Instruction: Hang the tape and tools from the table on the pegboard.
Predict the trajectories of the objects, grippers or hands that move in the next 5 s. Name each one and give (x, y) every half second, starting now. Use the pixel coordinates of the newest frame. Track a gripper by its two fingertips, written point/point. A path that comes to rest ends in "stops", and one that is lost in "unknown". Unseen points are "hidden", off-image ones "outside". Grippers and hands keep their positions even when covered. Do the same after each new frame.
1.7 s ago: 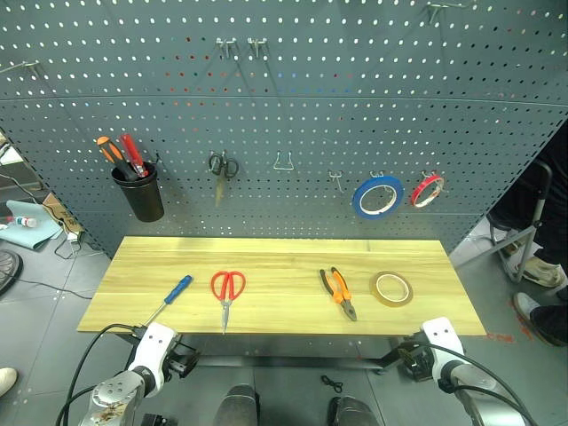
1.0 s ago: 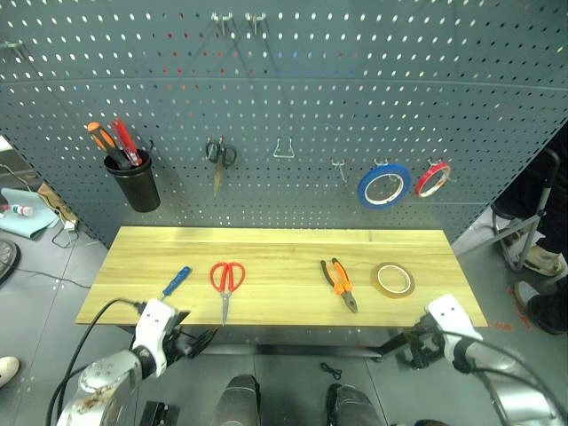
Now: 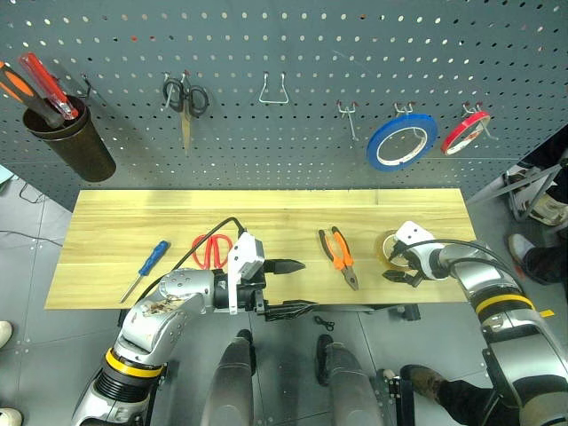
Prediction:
yellow tape roll: (397, 249) (391, 245) (382, 220) (359, 114) (363, 125) (365, 146) (362, 147) (360, 141) stops
orange-handled pliers: (339, 256) (339, 256) (339, 256) (343, 257) (342, 258) (342, 258) (341, 257) (342, 256) (344, 255) (329, 245) (304, 149)
blue-handled screwdriver: (147, 269) (146, 269) (146, 268) (152, 264) (153, 262) (152, 263) (150, 263) (151, 261) (152, 259) stops
left gripper: (319, 304)/(305, 265) (315, 287)/(299, 253) (303, 252)/(286, 227) (255, 146)/(243, 146) (256, 150)/(244, 151) (263, 160)/(250, 159) (255, 200)/(240, 192) (236, 275)/(221, 255) (233, 290)/(218, 268) (230, 272)/(214, 252) (208, 192)/(192, 184)
right gripper: (382, 274)/(390, 250) (379, 266)/(387, 251) (369, 241)/(377, 234) (335, 151)/(345, 141) (339, 158)/(349, 149) (342, 173)/(357, 160) (333, 227)/(357, 198) (331, 259)/(345, 228) (333, 257)/(344, 237) (317, 244)/(330, 231) (286, 153)/(308, 141)

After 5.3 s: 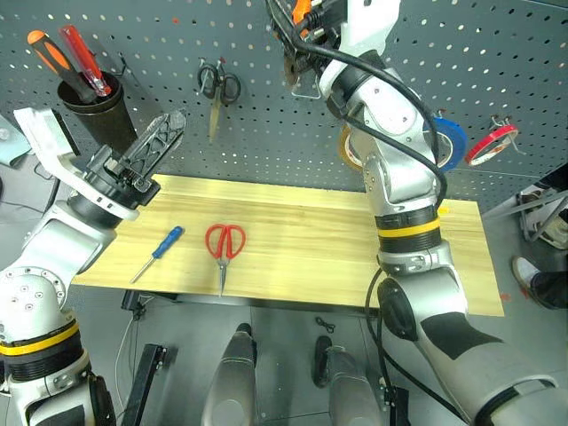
yellow tape roll: (367, 146) (362, 142) (367, 140) (376, 142) (370, 138) (365, 126) (356, 124) (344, 121) (348, 132) (345, 144) (343, 152)
orange-handled pliers: (300, 27) (307, 35) (307, 62) (305, 73) (301, 68) (294, 51) (280, 51) (271, 47) (278, 62) (284, 81) (282, 93)
red-handled scissors: (225, 251) (222, 252) (222, 252) (223, 252) (221, 250) (218, 245) (219, 247) (214, 233) (207, 187) (200, 149) (202, 133)
blue-handled screwdriver: (160, 252) (157, 253) (157, 253) (159, 253) (157, 251) (151, 248) (145, 253) (139, 256) hidden hidden hidden
left gripper: (186, 111)/(170, 115) (195, 110)/(181, 113) (201, 116)/(187, 119) (215, 232)/(180, 229) (223, 270)/(178, 268) (231, 264)/(193, 264) (222, 259)/(210, 259) (211, 250)/(202, 248) (205, 212)/(196, 211) (201, 178)/(192, 177) (202, 186)/(175, 184)
right gripper: (279, 37)/(306, 27) (277, 20)/(327, 7) (275, 55)/(330, 34) (293, 146)/(327, 110) (280, 253)/(289, 212) (278, 254)/(287, 212) (280, 249)/(292, 208) (289, 225)/(307, 181) (282, 196)/(302, 148) (277, 166)/(300, 115) (280, 157)/(304, 106)

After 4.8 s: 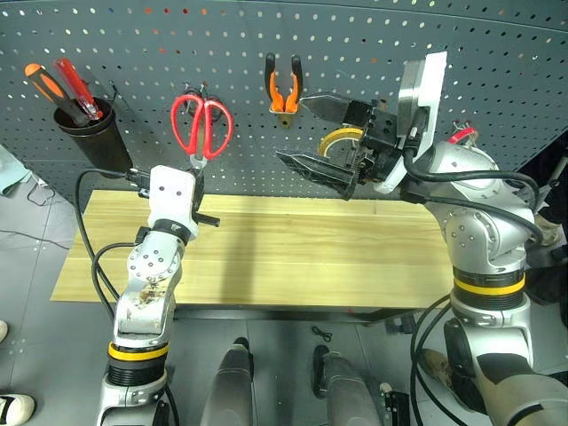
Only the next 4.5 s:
yellow tape roll: (345, 151) (340, 154) (353, 136) (354, 124) (355, 120) hidden (369, 147) (360, 148) (359, 147) (363, 155)
orange-handled pliers: (283, 91) (280, 96) (285, 67) (283, 49) (283, 43) (294, 50) (306, 68) (307, 76) (305, 77) (306, 93)
red-handled scissors: (201, 138) (203, 127) (198, 104) (188, 90) (183, 84) (196, 87) (217, 99) (217, 106) (218, 106) (224, 118)
blue-handled screwdriver: hidden hidden (146, 251) (144, 251) (153, 251) (146, 167) hidden hidden (98, 84) (131, 109)
left gripper: (201, 169)/(193, 168) (202, 213)/(149, 209) (178, 242)/(135, 230) (163, 248)/(137, 237) (166, 245)/(152, 239) (156, 163)/(143, 160) outside (94, 31)/(78, 32) (103, 60)/(86, 64) (196, 127)/(124, 120)
right gripper: (275, 152)/(299, 99) (288, 164)/(312, 116) (264, 207)/(285, 165) (259, 225)/(280, 187) (263, 220)/(284, 183) (257, 167)/(279, 125) (245, 104)/(272, 60) (252, 84)/(284, 43) (259, 104)/(288, 64) (298, 195)/(323, 163)

